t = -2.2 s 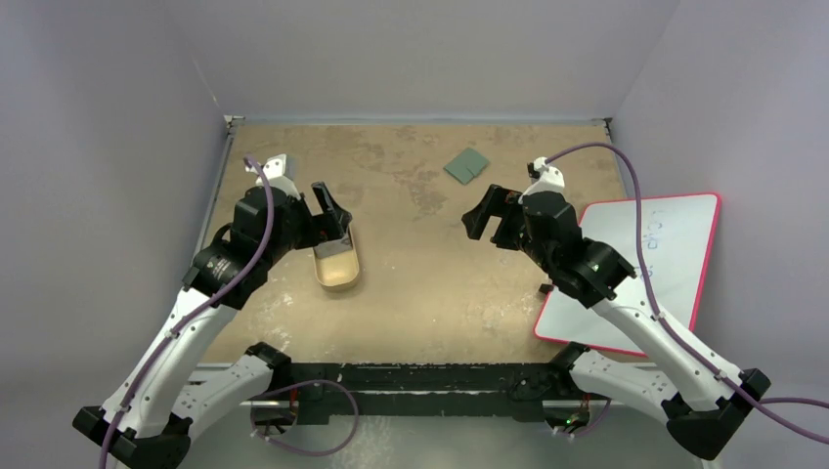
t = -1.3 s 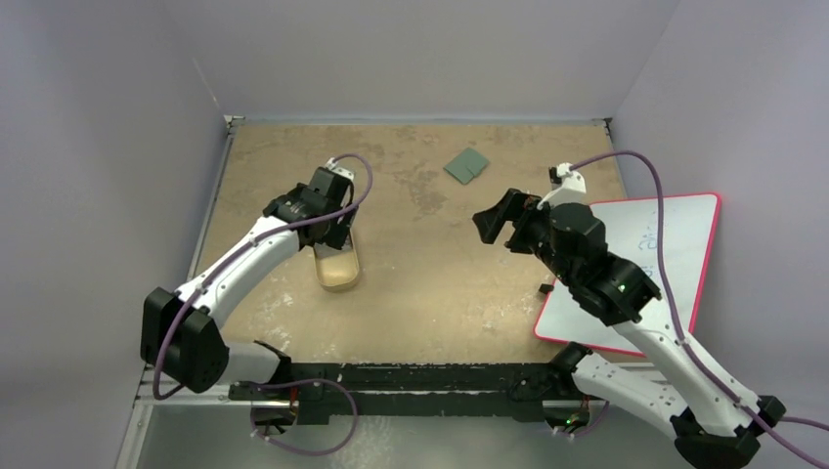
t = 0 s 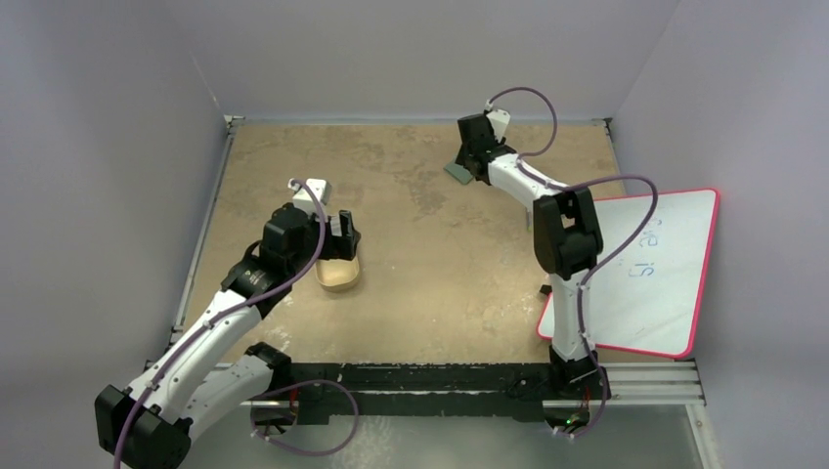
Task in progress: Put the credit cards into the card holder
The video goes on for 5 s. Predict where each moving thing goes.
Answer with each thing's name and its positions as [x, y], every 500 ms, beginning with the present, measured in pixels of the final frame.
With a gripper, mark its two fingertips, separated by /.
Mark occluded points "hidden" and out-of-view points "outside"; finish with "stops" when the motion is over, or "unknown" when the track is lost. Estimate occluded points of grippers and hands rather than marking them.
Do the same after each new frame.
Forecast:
green card holder: [466, 166] [468, 171] [471, 177] [461, 192] [433, 206] [424, 216] [417, 227] [403, 237] [399, 239] [400, 238] [407, 243]
robot's left gripper: [324, 229]/[359, 234] [323, 228]/[358, 233] [321, 228]/[356, 233] [325, 228]/[357, 228] [374, 209]/[395, 200] [396, 216]/[411, 205] [410, 223]/[411, 223] [395, 236]/[397, 235] stops
robot's right gripper: [469, 158]/[484, 163] [469, 166]/[483, 171] [478, 170]/[479, 170] [480, 199]/[480, 199] [450, 210]/[450, 210] [439, 218]/[439, 218] [432, 229]/[432, 229] [426, 210]/[436, 208] [420, 216]/[438, 220] [415, 242]/[426, 245] [426, 250]/[426, 250]

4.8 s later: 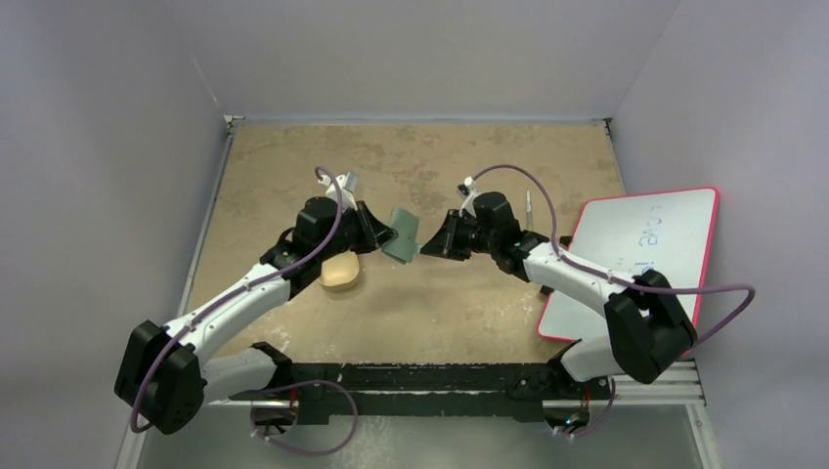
green card holder: [402, 236] [414, 253] [429, 279] [434, 280] [440, 281] [445, 282] [447, 282] [447, 282] [448, 282] [449, 282] [454, 284]
robot's left gripper: [395, 233]/[396, 233] [391, 242]/[402, 239] [387, 256]/[399, 252] [385, 263]/[398, 260] [401, 269]/[415, 267] [408, 272]/[422, 271] [411, 273]/[423, 272] [415, 277]/[427, 276] [420, 281]/[433, 280] [436, 278]/[449, 278] [443, 278]/[444, 278]
robot's right gripper: [422, 250]/[423, 250] [435, 260]/[435, 260] [439, 275]/[439, 275] [455, 277]/[455, 277] [477, 289]/[477, 289] [486, 293]/[486, 293] [488, 297]/[488, 297] [488, 297]/[488, 297] [484, 296]/[487, 297] [473, 278]/[491, 283] [468, 275]/[489, 280]

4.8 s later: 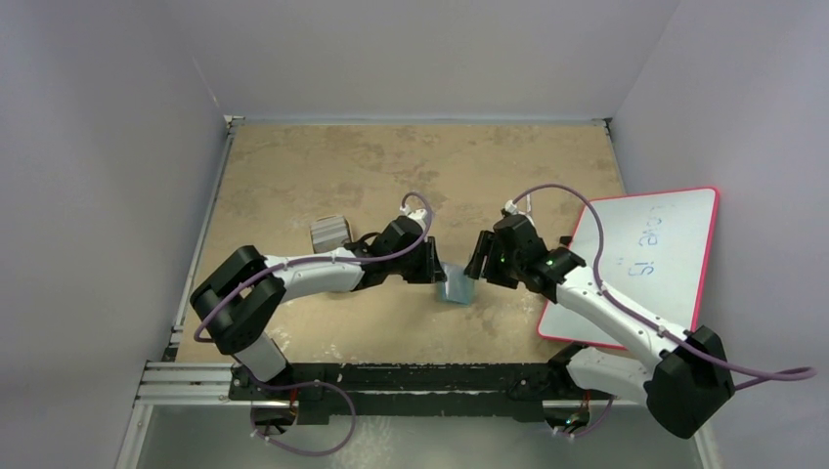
robot's left gripper: [441, 278]/[446, 278] [436, 275]/[439, 275] [425, 277]/[432, 277] [422, 273]/[431, 272] [391, 243]/[401, 241] [403, 268]/[416, 266] [409, 281]/[423, 280] [425, 276]/[438, 274] [431, 280]/[445, 278] [433, 278]/[447, 278] [438, 277]/[439, 277]
robot's right gripper: [467, 271]/[487, 276] [470, 268]/[491, 272] [454, 267]/[481, 272] [476, 270]/[476, 270] [451, 264]/[451, 264] [471, 273]/[471, 273] [478, 283]/[478, 283] [474, 277]/[474, 277] [468, 274]/[468, 274] stops

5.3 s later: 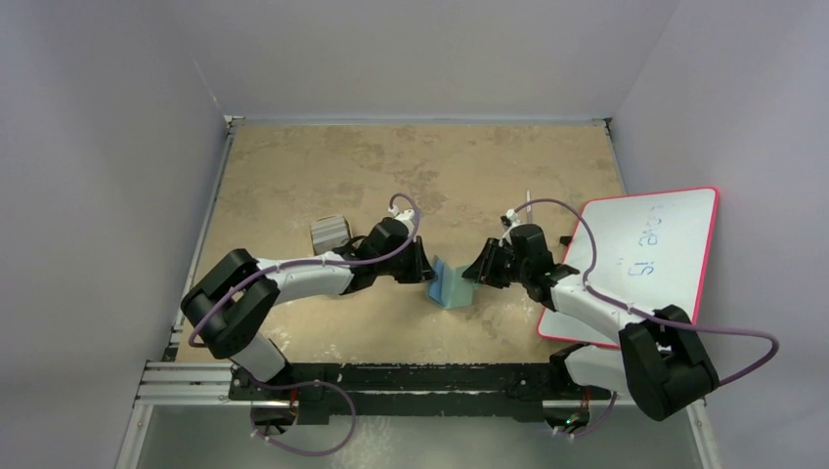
robot's left gripper: [435, 277]/[437, 277] [424, 268]/[425, 268] [426, 267]/[429, 267] [424, 274]/[426, 274] [425, 274]/[427, 274] [419, 279]/[424, 279] [411, 282]/[418, 281] [410, 279]/[421, 277] [366, 231]/[384, 232] [323, 235]/[342, 247] [312, 224]/[334, 243]
robot's right gripper: [464, 274]/[469, 275] [438, 257]/[452, 259] [443, 269]/[450, 270] [460, 279]/[468, 280] [438, 257]/[440, 258] [442, 286]/[448, 287] [440, 272]/[455, 275] stops

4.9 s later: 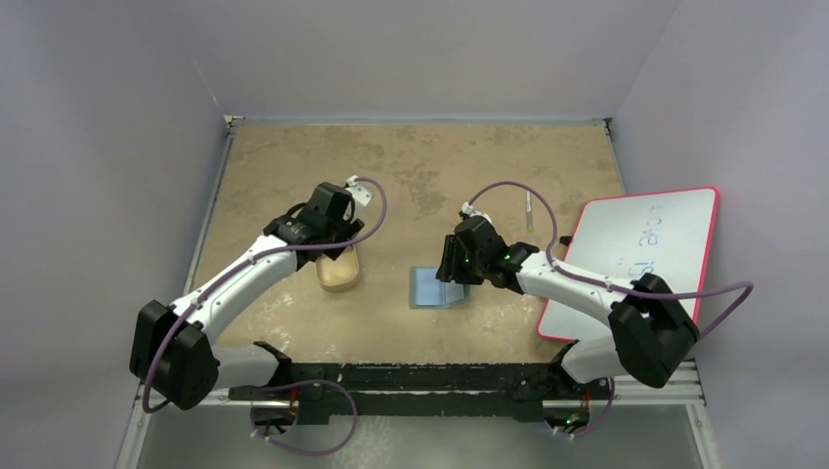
silver credit card: hidden hidden hidden hidden hidden hidden hidden [392, 254] [421, 271] [439, 273] [445, 275]
robot's left gripper: [310, 224]/[333, 242] [317, 223]/[335, 244] [317, 222]/[334, 244] [321, 227]/[331, 241] [323, 227]/[328, 234] [330, 230]/[330, 231] [348, 226]/[349, 226] [388, 254]/[389, 253] [419, 273]/[420, 273] [437, 270]/[437, 270] [440, 275]/[441, 275]

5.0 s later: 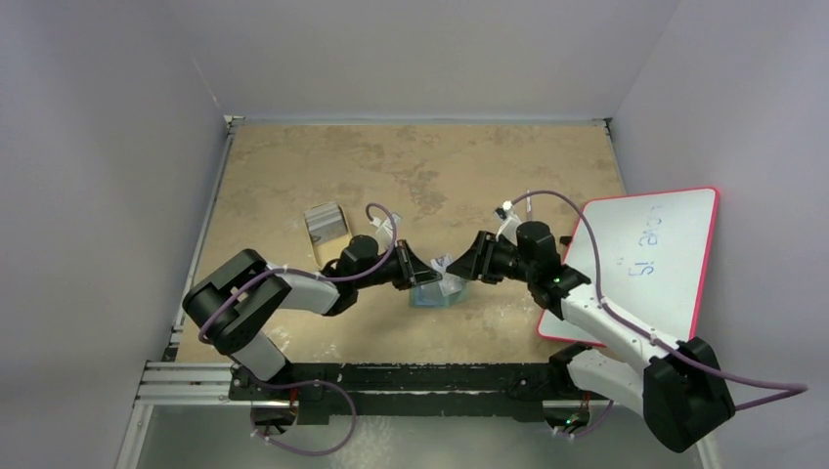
silver credit card: [446, 275] [444, 276] [443, 277] [443, 277] [445, 274] [450, 273] [454, 274] [459, 275] stops
robot's left gripper: [441, 276]/[441, 276] [439, 277]/[440, 277] [437, 281]/[438, 281] [437, 280]/[437, 280] [440, 275]/[440, 275] [419, 268]/[428, 268] [407, 278]/[421, 276] [416, 273]/[429, 269] [421, 277]/[434, 273] [415, 285]/[430, 282] [417, 284]/[432, 281]

